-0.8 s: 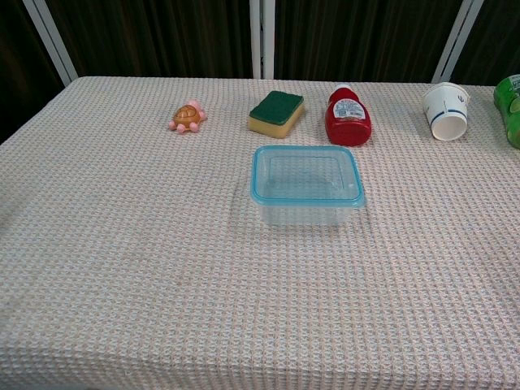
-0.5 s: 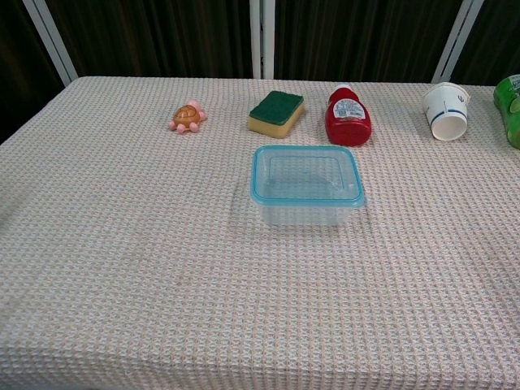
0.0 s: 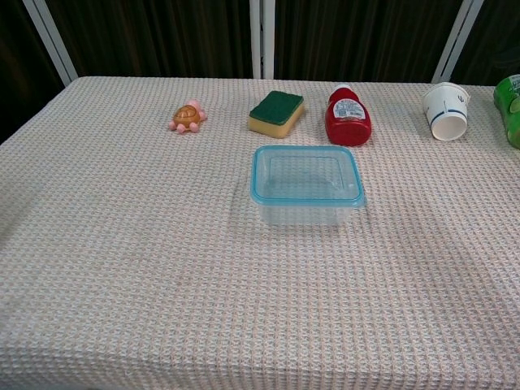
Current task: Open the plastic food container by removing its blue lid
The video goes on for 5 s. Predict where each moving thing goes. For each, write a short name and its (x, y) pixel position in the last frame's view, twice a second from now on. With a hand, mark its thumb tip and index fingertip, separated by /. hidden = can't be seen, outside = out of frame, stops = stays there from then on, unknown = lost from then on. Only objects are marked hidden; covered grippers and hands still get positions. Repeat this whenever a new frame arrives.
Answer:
clear plastic food container: (305, 187) (292, 182) (254, 175) (245, 174) (245, 174) (245, 174) (245, 174) (254, 177) (267, 185) (271, 188) (272, 188)
blue plastic lid: (306, 175) (292, 171) (254, 165) (245, 164) (245, 164) (245, 164) (245, 164) (254, 167) (267, 175) (271, 176) (272, 177)
left robot hand: outside outside outside (106, 181)/(184, 89) (168, 184)/(236, 112) (202, 194)/(262, 131) (207, 195)/(262, 135) (221, 198)/(265, 139) (236, 208)/(273, 144) (240, 210)/(277, 145) (241, 212)/(279, 147)
right robot hand: outside (344, 184)/(301, 109) (300, 190)/(253, 102) (399, 144)/(360, 23) (462, 153)/(424, 26) (467, 169)/(430, 45) (454, 185)/(413, 66) (381, 218)/(348, 138) (323, 221)/(299, 158) (305, 223)/(276, 168) (299, 219)/(280, 174)

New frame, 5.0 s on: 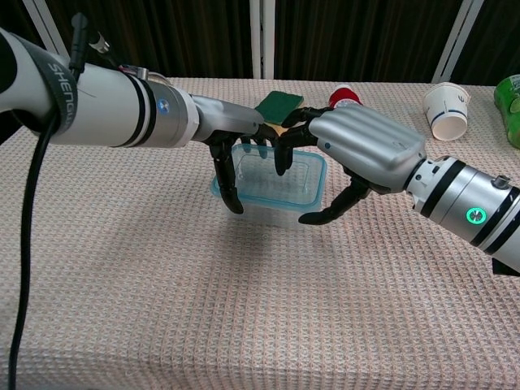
blue plastic lid: (272, 177) (272, 175) (275, 171) (274, 170) (272, 171) (269, 168) (266, 160) (272, 152) (282, 130) (360, 129) (435, 180)
left robot hand: (241, 212)/(279, 147) (242, 214)/(278, 149) (244, 218)/(282, 150) (245, 217)/(282, 150) (245, 217)/(283, 148) (244, 215)/(283, 140) (240, 209)/(282, 129) (233, 209)/(280, 129) (229, 191)/(273, 114) (161, 136)/(193, 52) outside
right robot hand: (299, 219)/(280, 174) (300, 212)/(283, 166) (301, 202)/(286, 154) (300, 197)/(292, 154) (292, 198)/(290, 158) (290, 195)/(297, 160) (294, 188)/(313, 158) (299, 178)/(316, 155) (305, 147)/(330, 144) (380, 145)/(404, 142) (486, 192)/(454, 122)

